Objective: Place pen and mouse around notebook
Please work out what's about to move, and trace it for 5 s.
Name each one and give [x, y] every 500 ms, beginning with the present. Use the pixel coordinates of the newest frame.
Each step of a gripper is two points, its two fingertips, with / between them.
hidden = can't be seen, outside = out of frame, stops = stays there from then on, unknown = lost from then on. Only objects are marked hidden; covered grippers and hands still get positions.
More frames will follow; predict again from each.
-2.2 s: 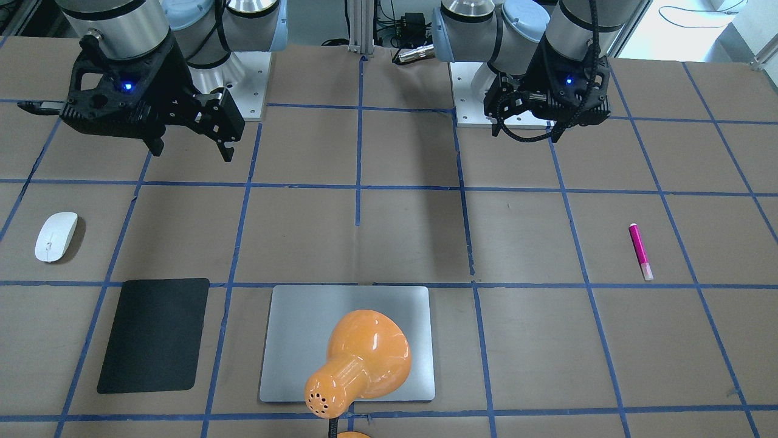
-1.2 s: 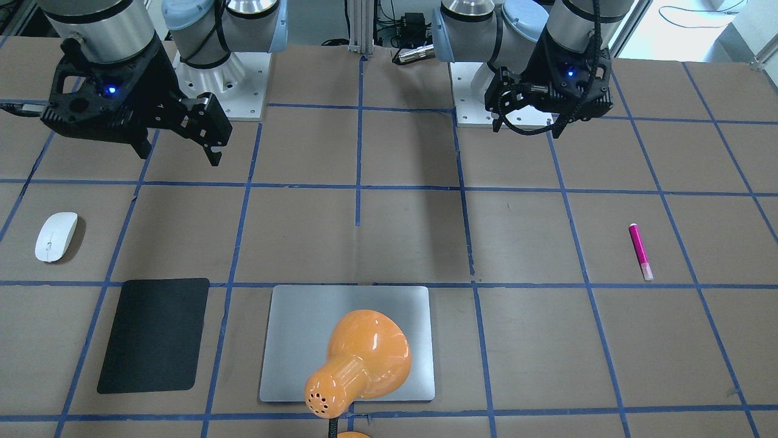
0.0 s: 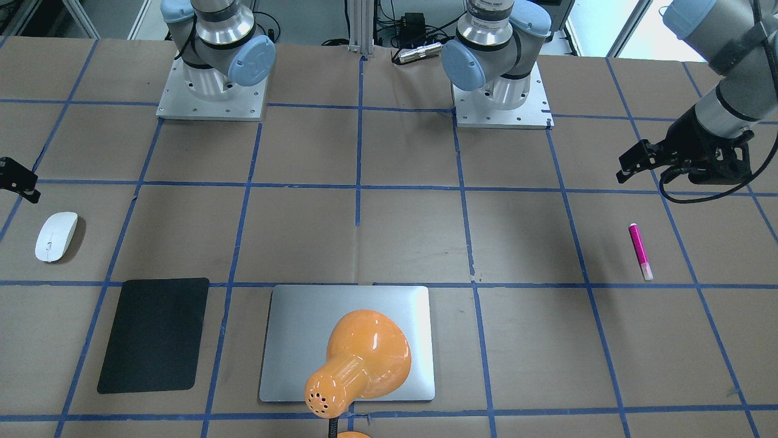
white computer mouse: [56, 236] [56, 236] [54, 237] [52, 238] [38, 252] [44, 278] [105, 318] [134, 332] [143, 332] [152, 332] [153, 332]
pink pen: [641, 252] [641, 252] [641, 252] [641, 252] [642, 252] [645, 253] [650, 257] [615, 259] [558, 262] [501, 264] [459, 260]
robot's left gripper: [659, 180]/[618, 180] [672, 210]/[632, 208] [669, 234]/[631, 233] [662, 245]/[625, 244] [654, 250]/[627, 250] [642, 252]/[634, 252] [651, 254]/[644, 255] [630, 264]/[623, 266] [567, 267]/[561, 270] [504, 263]/[499, 267] [442, 253]/[438, 258]
robot's right gripper: [33, 199]/outside [66, 221]/[22, 222] [75, 232]/[33, 233] [72, 234]/[40, 234] [62, 237]/[32, 237] [62, 272]/[27, 272] [138, 312]/[103, 312] [162, 326]/[130, 327] [173, 327]/[142, 328] [172, 321]/[125, 323] [176, 267]/[119, 264]

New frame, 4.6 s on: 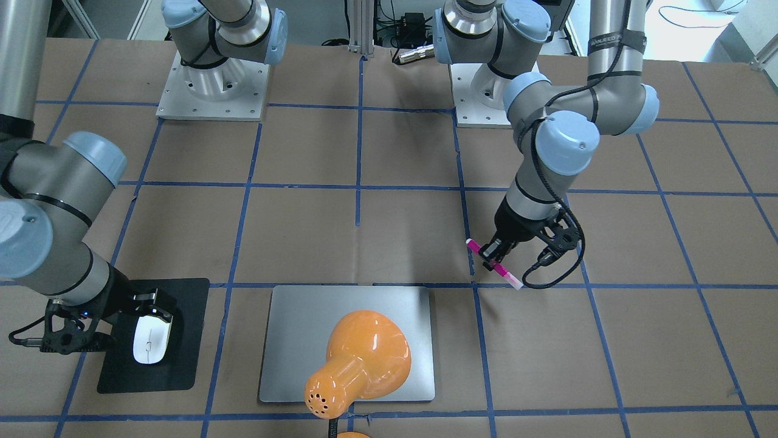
pink pen: [494, 264] [454, 259] [414, 254] [375, 250] [368, 250] [363, 250] stops
robot's left gripper: [495, 262]/[490, 267] [435, 252]/[431, 257] [394, 246]/[392, 252] [374, 247]/[373, 254] [363, 247]/[362, 253] [358, 245]/[357, 252] [366, 231]/[354, 262] [395, 240]/[372, 268] [449, 235]/[415, 255] [526, 198]/[478, 210] [566, 158]/[513, 164]
robot's right gripper: [170, 318]/[121, 319] [182, 256]/[124, 252] [228, 162]/[166, 151] [232, 148]/[166, 141] [225, 159]/[156, 155] [223, 168]/[153, 166] [224, 169]/[155, 168] [224, 159]/[157, 157] stops

